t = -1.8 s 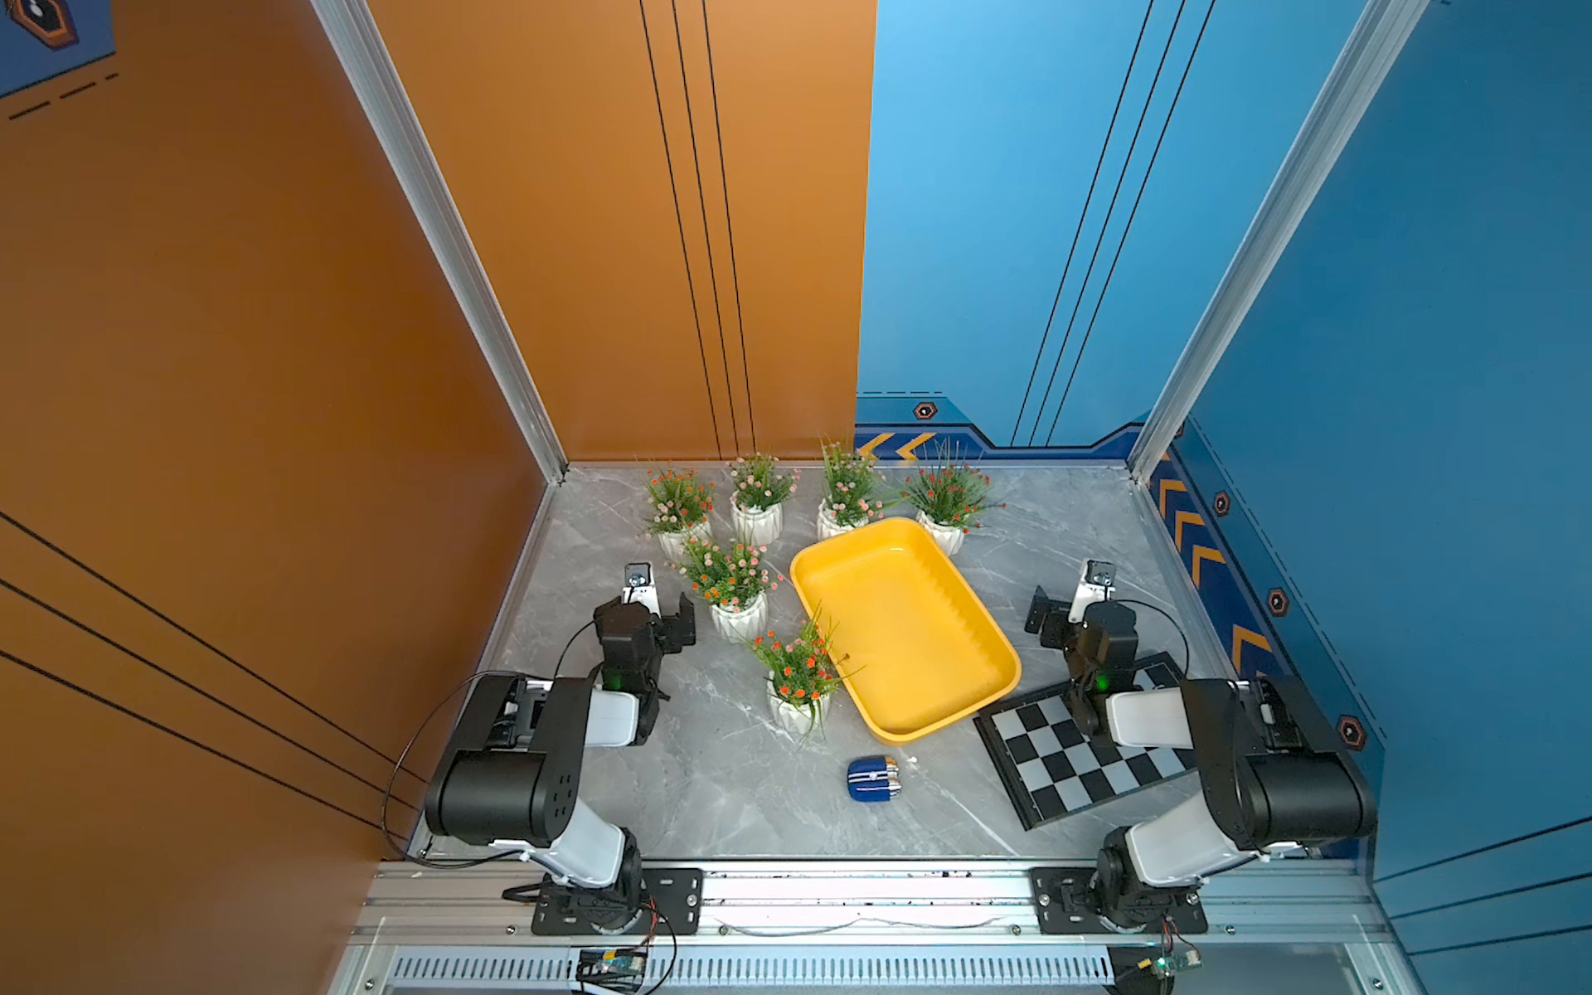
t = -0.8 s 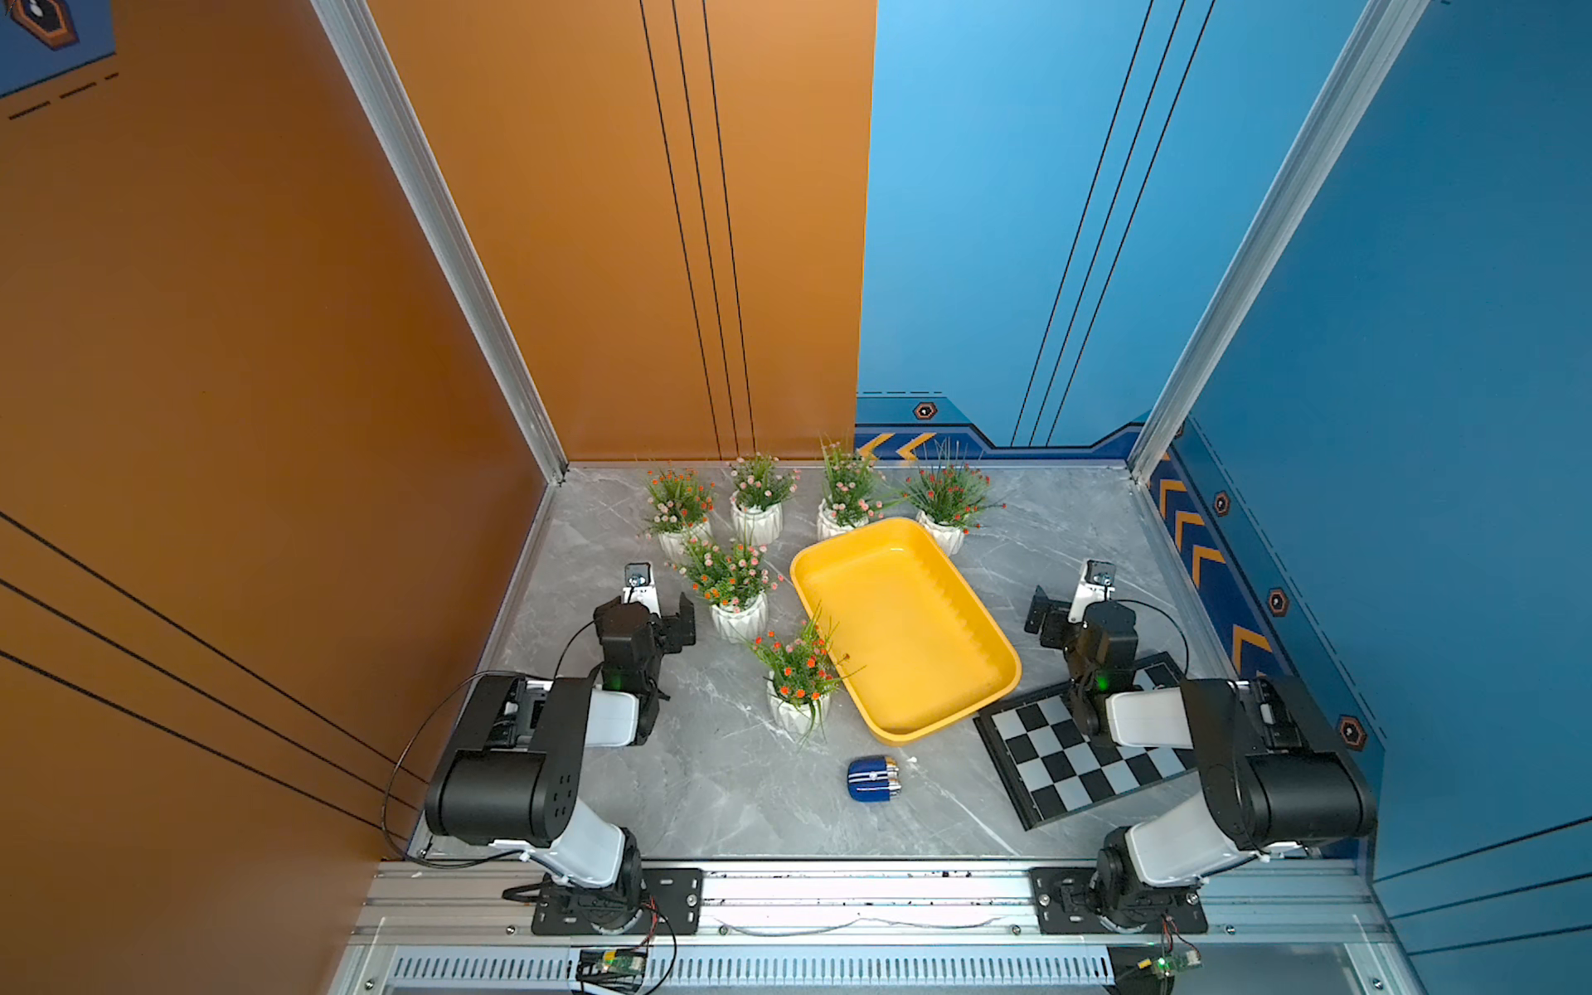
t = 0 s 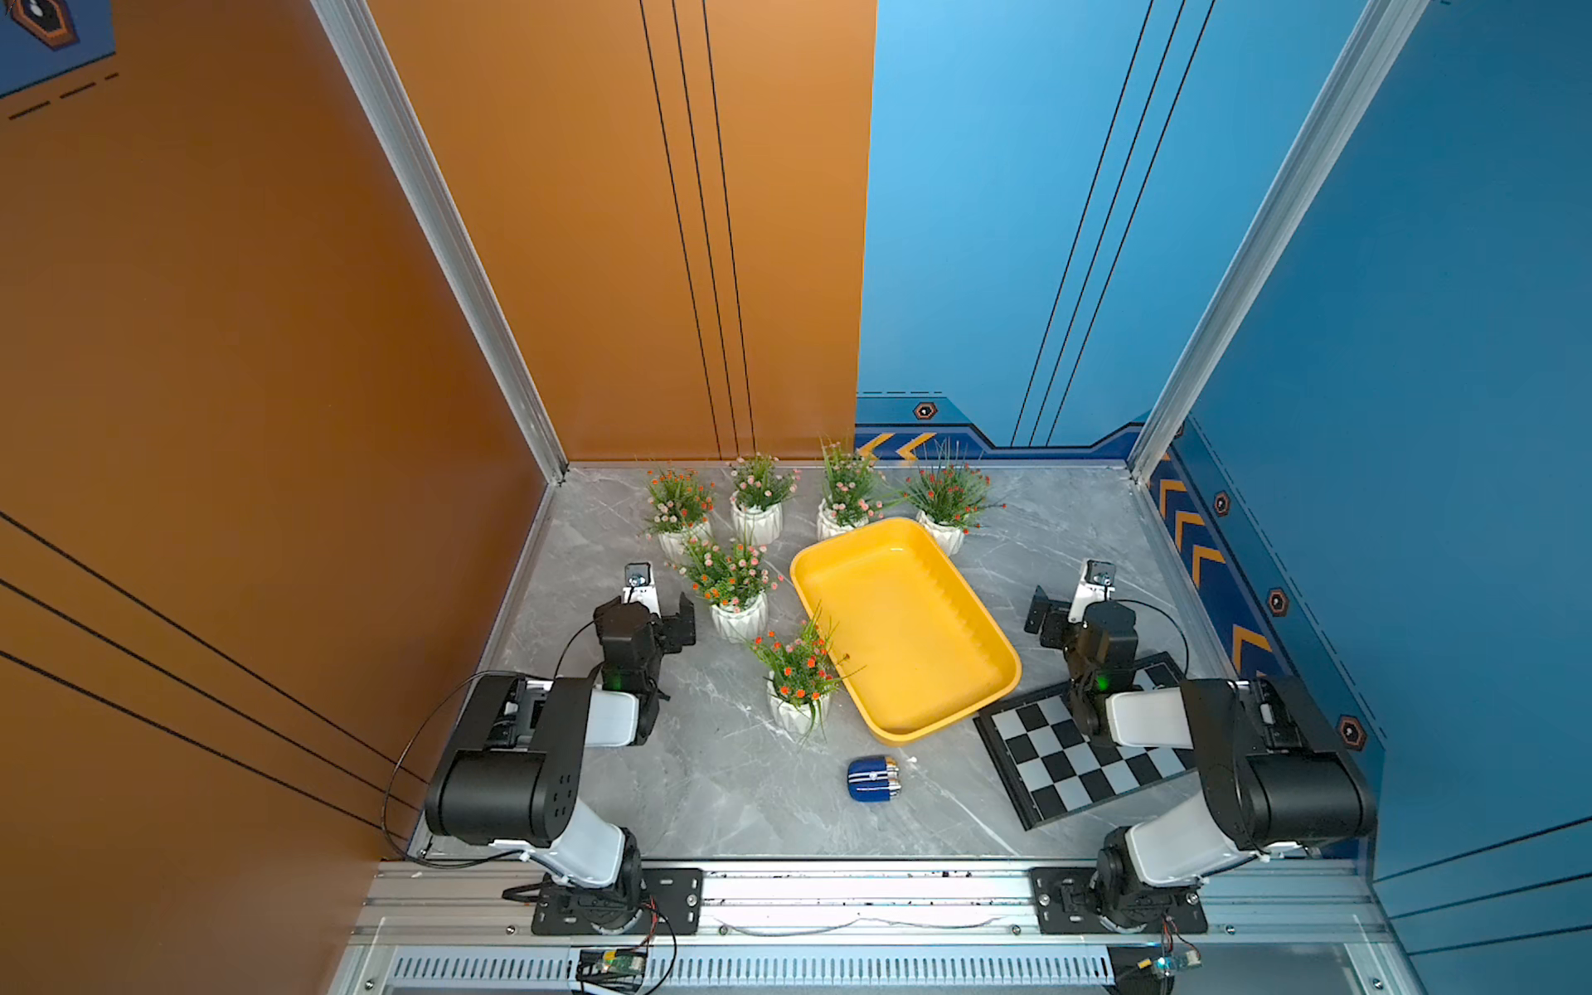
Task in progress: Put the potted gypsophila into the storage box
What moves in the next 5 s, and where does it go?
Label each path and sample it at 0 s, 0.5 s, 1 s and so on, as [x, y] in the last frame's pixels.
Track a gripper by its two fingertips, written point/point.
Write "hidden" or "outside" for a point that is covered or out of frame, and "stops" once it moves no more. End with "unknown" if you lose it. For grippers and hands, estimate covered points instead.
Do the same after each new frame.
robot's left gripper: [623, 599]/[684, 597] [623, 596]/[685, 595] [660, 588]/[725, 576] [800, 627]/[866, 621] [812, 590]/[878, 595] [801, 523]/[869, 541] [819, 524]/[882, 542] [821, 530]/[883, 547] stops
robot's right gripper: [1039, 590]/[1101, 599] [1040, 565]/[1106, 572] [974, 557]/[1033, 567] [912, 621]/[963, 630] [961, 603]/[1005, 624] [1013, 535]/[1063, 562] [982, 516]/[1017, 536] [970, 519]/[1000, 535] [976, 494]/[1006, 510] [965, 513]/[989, 526] [962, 511]/[987, 524]

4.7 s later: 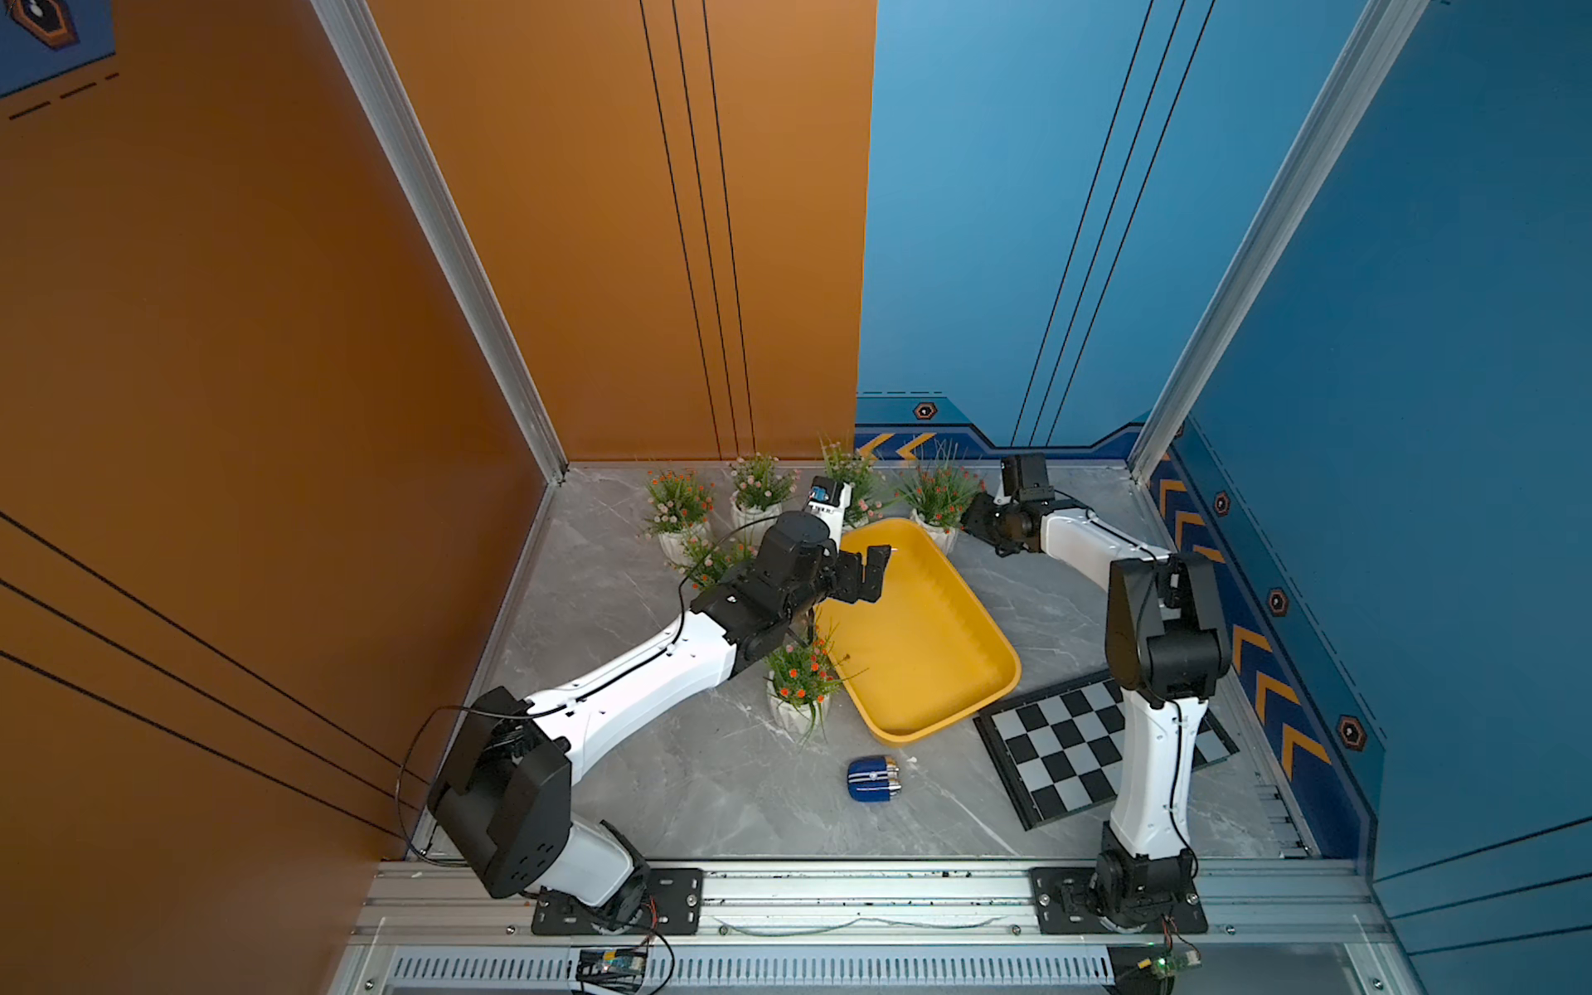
white pot with grassy red flowers: [938, 507] [935, 507] [935, 507] [938, 509] [943, 510] [963, 512] [941, 527] [904, 544] [893, 542] [923, 535] [935, 530]
yellow storage box: [905, 629] [905, 629] [905, 629] [905, 629] [905, 629] [905, 629] [905, 629] [905, 629] [905, 629] [930, 622] [940, 620]
robot's left gripper: [827, 534]/[888, 550] [828, 534]/[889, 550] [830, 535]/[891, 552] [829, 537]/[890, 554] [826, 540]/[887, 556] [820, 543]/[884, 560] [801, 564]/[868, 583] [764, 575]/[834, 589] [760, 578]/[829, 591] [769, 574]/[837, 587] [774, 573]/[841, 586]
robot's right gripper: [961, 517]/[983, 528] [963, 499]/[989, 512] [950, 516]/[972, 527] [953, 517]/[966, 522] [964, 519]/[969, 521] [999, 493]/[1004, 495] [966, 534]/[971, 535] [928, 552]/[932, 553] [920, 544]/[924, 545] [948, 534]/[953, 536] [960, 523]/[975, 529]

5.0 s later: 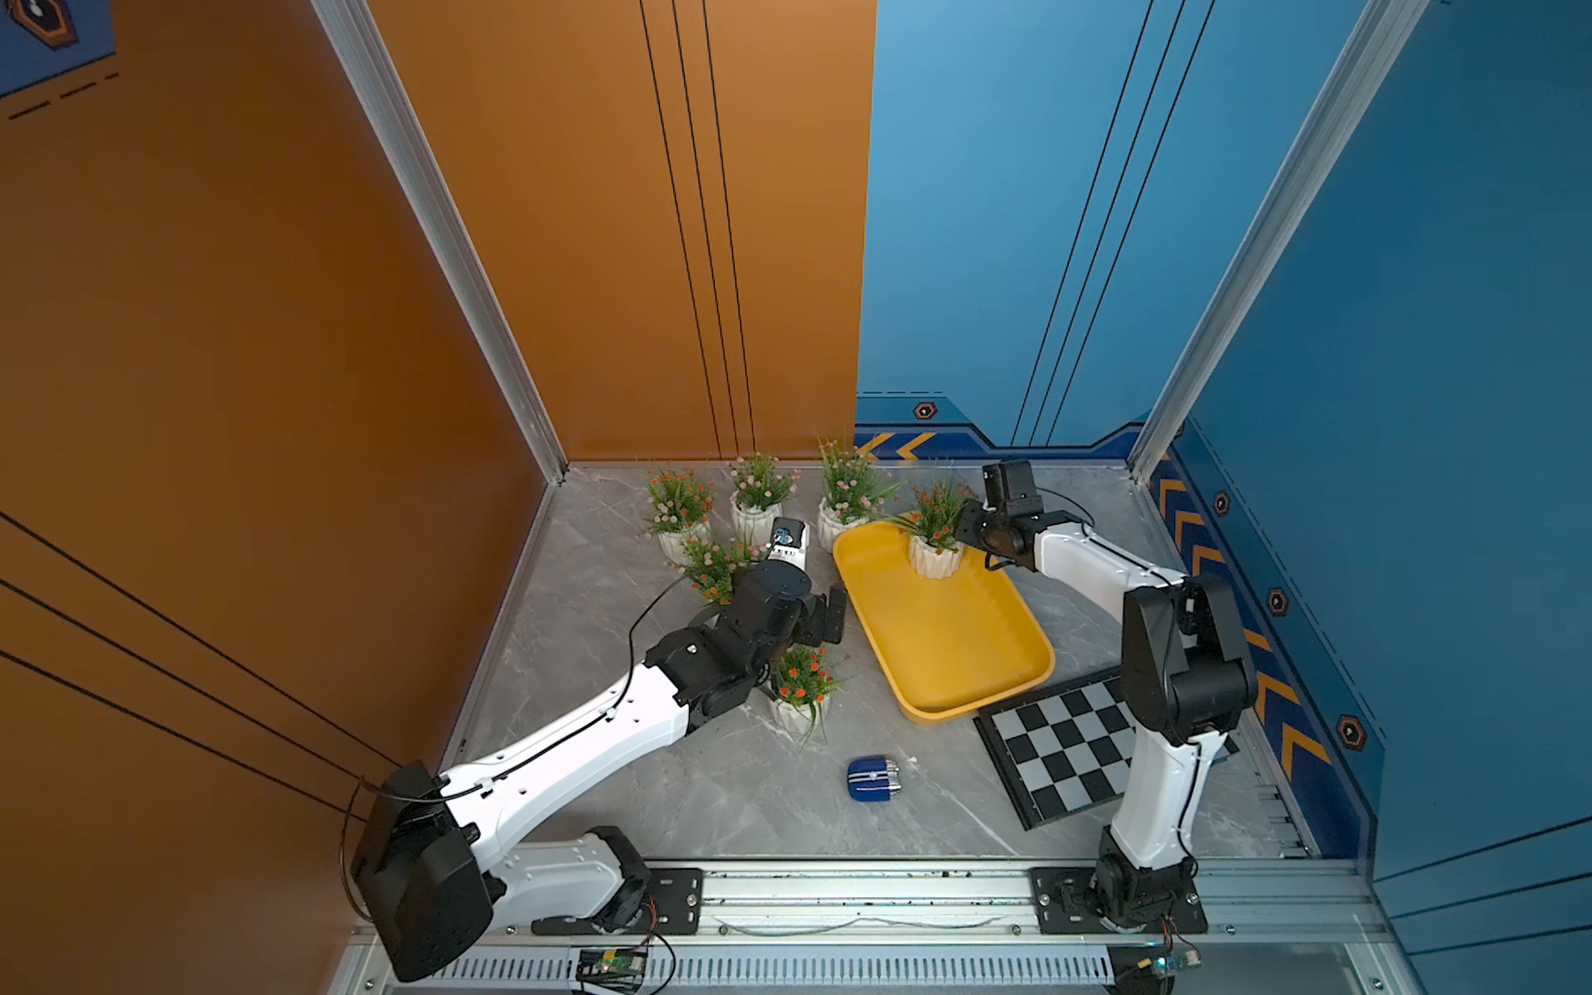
white pot with pale pink flowers: [848, 495] [848, 495] [848, 495] [850, 495] [851, 495] [849, 497] [845, 498] [841, 500] [821, 493] [853, 495] [886, 545]
robot's left gripper: [774, 573]/[841, 586] [770, 556]/[836, 565] [775, 548]/[836, 549] [790, 530]/[840, 524] [795, 533]/[834, 525] [795, 521]/[827, 513] [810, 516]/[824, 513] [813, 515]/[819, 514] [791, 498]/[796, 497] [821, 502]/[827, 501] [856, 540]/[862, 541]
robot's right gripper: [960, 521]/[977, 528] [979, 491]/[1004, 502] [988, 499]/[1036, 509] [1009, 511]/[1069, 518] [1022, 518]/[1085, 526] [1028, 518]/[1092, 527] [1029, 522]/[1093, 532] [1029, 529]/[1093, 540] [1027, 534]/[1094, 544] [1019, 538]/[1085, 546] [1035, 562]/[1102, 568]

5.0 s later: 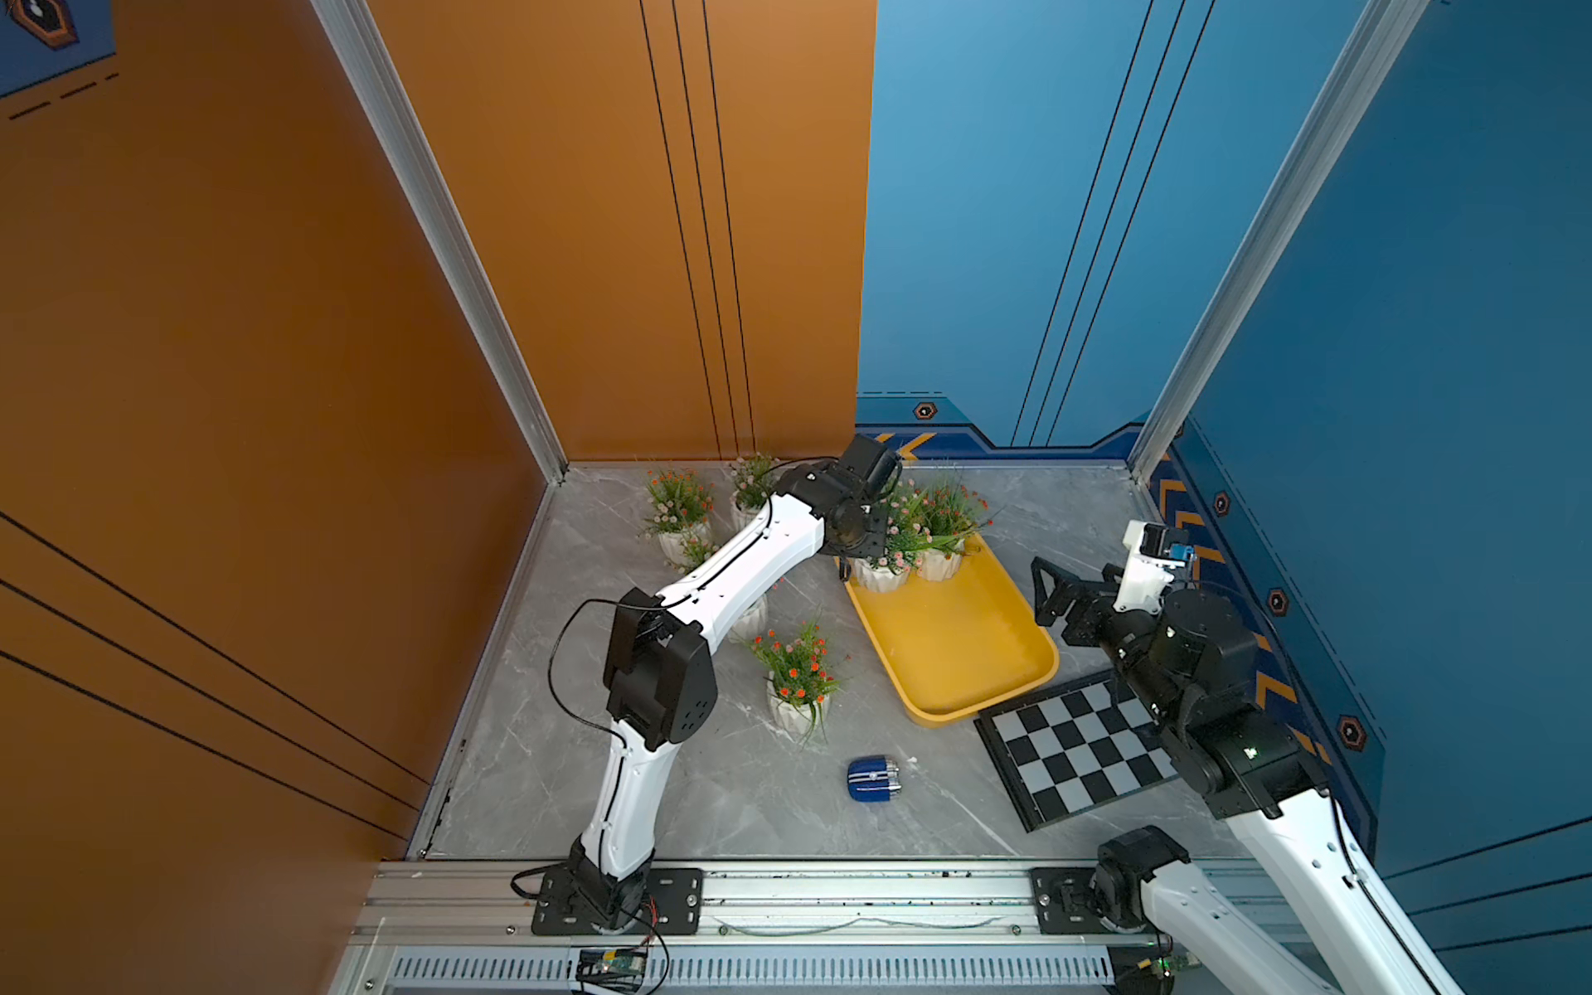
white pot with red-orange flowers: [799, 679] [799, 679] [799, 679] [799, 679] [799, 679] [797, 679] [793, 679] [793, 682] [789, 684] [809, 667] [871, 612]
robot's left gripper: [856, 540]/[862, 541] [855, 552]/[860, 552] [846, 538]/[874, 539] [810, 490]/[859, 495] [720, 595]/[790, 608] [626, 697]/[698, 692] [624, 714]/[695, 703] [624, 714]/[695, 703] [624, 714]/[694, 703] [632, 708]/[702, 700] [733, 651]/[802, 663]
robot's right gripper: [1035, 562]/[1102, 568] [1028, 573]/[1095, 582] [1019, 575]/[1086, 584] [996, 580]/[1060, 585] [906, 638]/[967, 626] [842, 677]/[898, 660] [816, 674]/[860, 660] [814, 676]/[842, 667] [815, 672]/[823, 670] [829, 654]/[835, 652] [902, 595]/[909, 594]

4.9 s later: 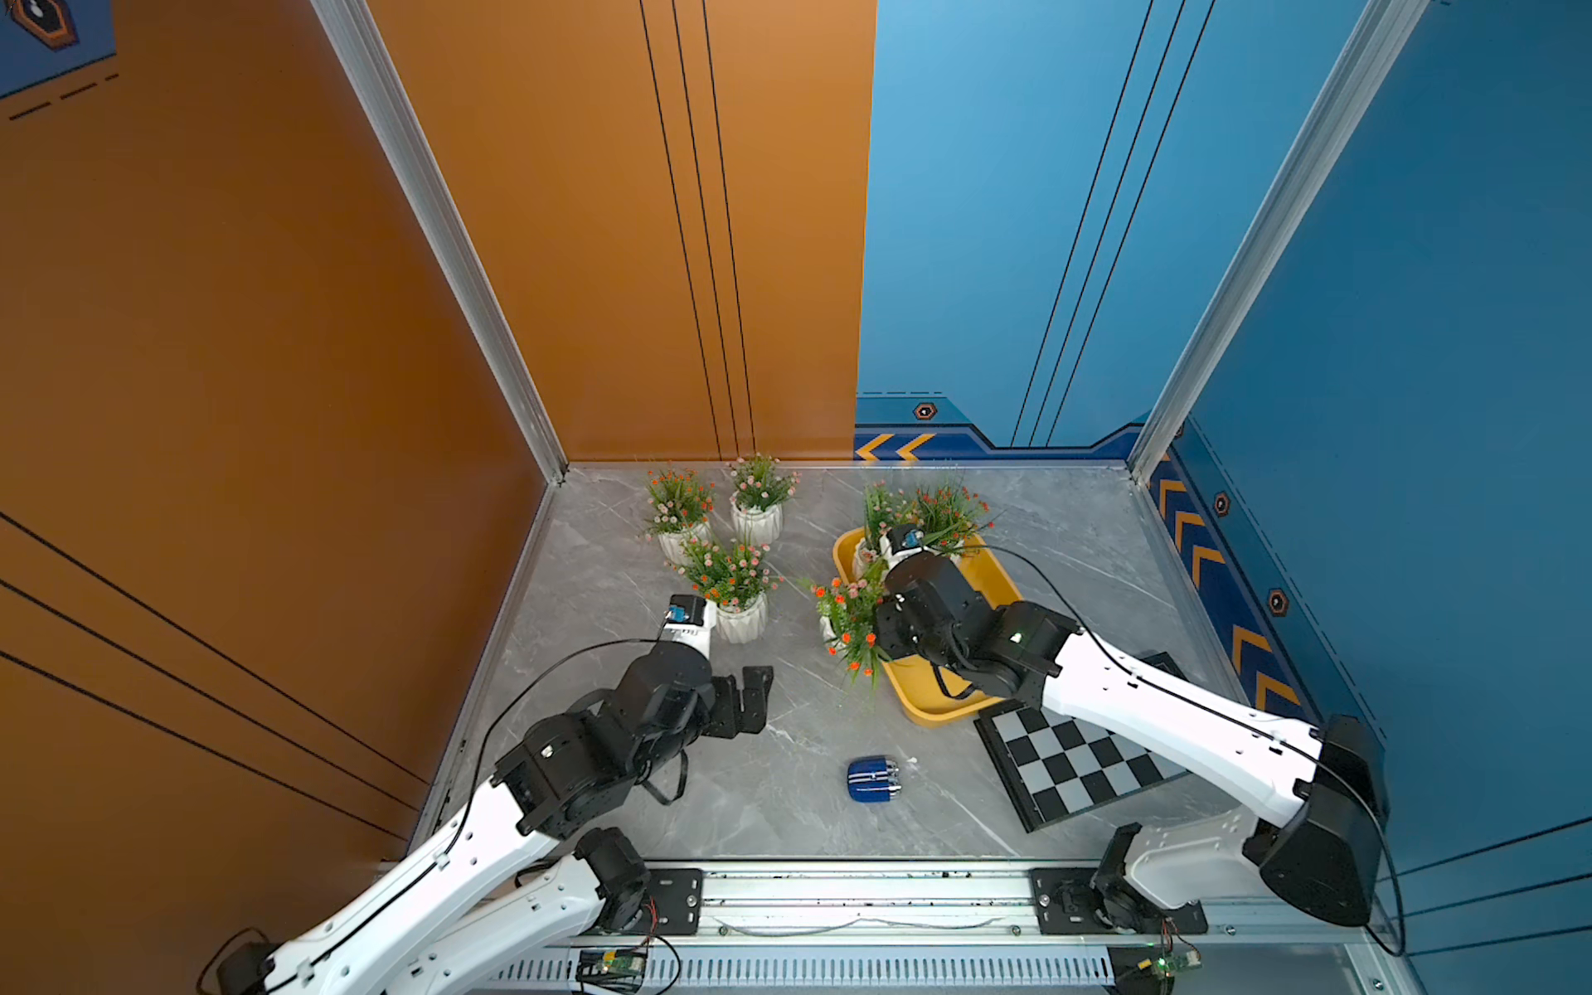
white pot with red-orange flowers: [851, 619] [951, 582] [962, 591] [960, 576] stops
robot's left gripper: [704, 667]/[774, 673] [825, 612]/[890, 631] [848, 593]/[911, 610] [852, 596]/[914, 611] [823, 585]/[889, 598] [722, 620]/[791, 626] [626, 666]/[696, 648] [621, 662]/[687, 638] [619, 652]/[682, 625] stops
robot's right gripper: [878, 607]/[885, 606] [983, 581]/[989, 581] [986, 595]/[992, 596] [974, 576]/[992, 580] [985, 536]/[1017, 544] [952, 542]/[992, 547] [812, 611]/[847, 605] [767, 605]/[799, 600] [752, 593]/[780, 590] [755, 589]/[765, 587] [768, 589]/[773, 588]

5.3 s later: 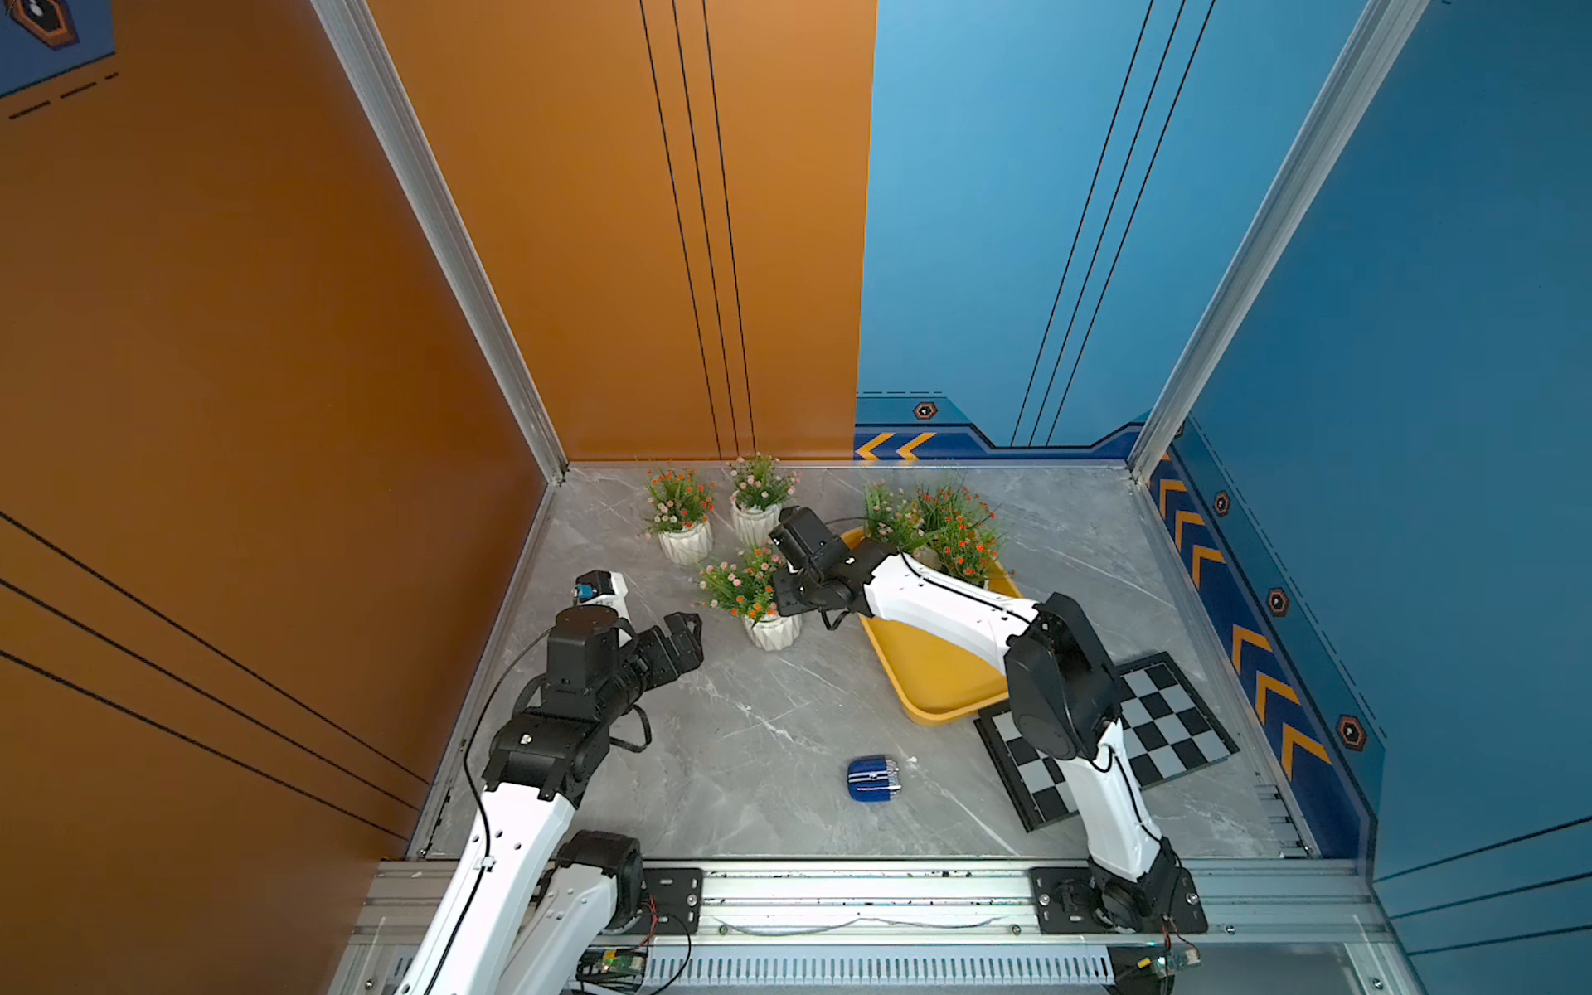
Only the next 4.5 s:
white pot with peach-pink flowers: [756, 597] [796, 577] [857, 589] [916, 601] [915, 617] [915, 617] [915, 617] [914, 617] [909, 611] [900, 596]
robot's left gripper: [639, 643]/[698, 620] [688, 648]/[747, 640] [782, 643]/[843, 659] [804, 627]/[866, 645] [804, 620]/[865, 635] [798, 613]/[860, 626] [792, 608]/[854, 621] [786, 614]/[848, 627] [783, 614]/[846, 627] [757, 604]/[820, 606]
robot's right gripper: [786, 589]/[791, 588] [829, 570]/[835, 569] [916, 586]/[921, 585] [950, 593]/[956, 593] [937, 586]/[939, 586] [949, 564]/[971, 567] [986, 625]/[1036, 631] [948, 660]/[994, 656] [919, 661]/[975, 654] [901, 638]/[952, 632]

